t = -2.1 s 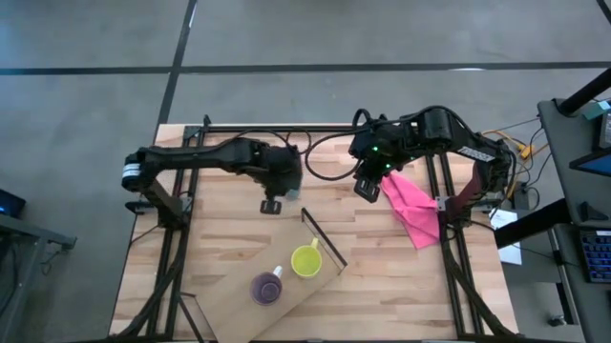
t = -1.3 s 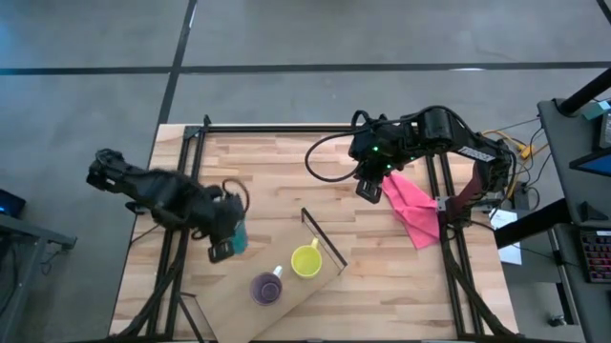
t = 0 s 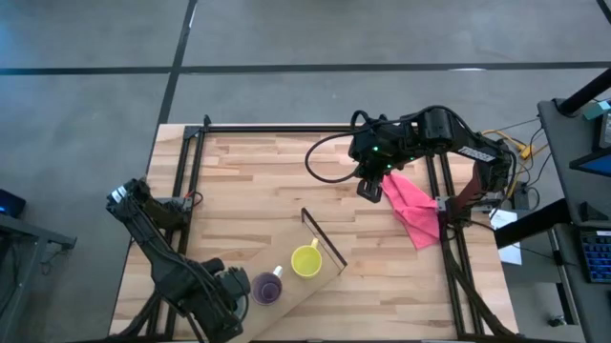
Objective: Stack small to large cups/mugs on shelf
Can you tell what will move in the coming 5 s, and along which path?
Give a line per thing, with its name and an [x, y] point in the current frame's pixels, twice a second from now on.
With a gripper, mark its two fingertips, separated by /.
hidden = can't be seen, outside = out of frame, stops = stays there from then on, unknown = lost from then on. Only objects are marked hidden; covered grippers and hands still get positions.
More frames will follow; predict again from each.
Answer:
teal cup: [230, 301] [230, 303] [230, 304] [231, 302] [233, 297] [232, 289] [233, 286] [230, 298] [228, 309] [226, 313] [225, 314]
robot's left gripper: [236, 308]/[236, 309] [234, 314]/[234, 316] [235, 314]/[235, 316] [245, 307]/[245, 307] [245, 307]/[245, 307] [244, 309]/[244, 309] [244, 301]/[244, 301] [237, 317]/[237, 317] [235, 324]/[236, 328] [233, 334]/[235, 338] [232, 335]/[234, 339]

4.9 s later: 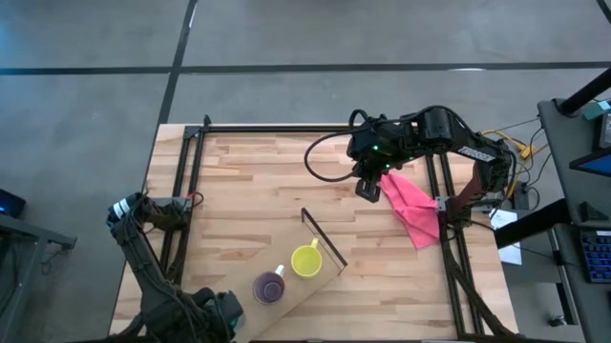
robot's left gripper: [233, 334]/[235, 338] [233, 335]/[235, 339] [231, 338]/[233, 341] [226, 332]/[228, 336] [227, 322]/[229, 326] [241, 260]/[242, 264] [233, 224]/[235, 228] [219, 191]/[220, 195] [215, 184]/[217, 186] [219, 191]/[219, 194] [223, 212]/[222, 215]
robot's right gripper: [351, 175]/[352, 171] [351, 175]/[352, 171] [351, 178]/[352, 174] [351, 179]/[352, 175] [351, 179]/[352, 175] [354, 177]/[355, 173] [359, 180]/[359, 177] [379, 180]/[379, 176] [378, 190]/[378, 187] [379, 197]/[377, 194] [381, 199]/[380, 196]

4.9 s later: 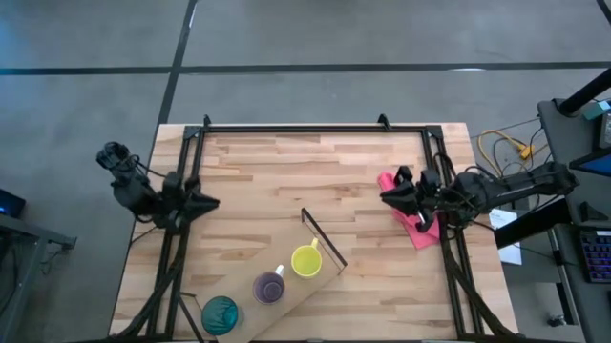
robot's left gripper: [220, 204]/[220, 207] [225, 224]/[223, 227] [225, 231]/[223, 234] [225, 216]/[224, 219] [228, 211]/[227, 214] [240, 216]/[239, 219] [239, 212]/[238, 214] [238, 199]/[238, 202] stops
robot's right gripper: [382, 198]/[381, 195] [383, 197]/[381, 194] [382, 197]/[380, 194] [382, 197]/[381, 194] [382, 198]/[381, 195] [382, 201]/[381, 198] [386, 214]/[384, 210] [393, 216]/[391, 213] [401, 215]/[399, 212] [405, 224]/[403, 221] [400, 228]/[398, 225]

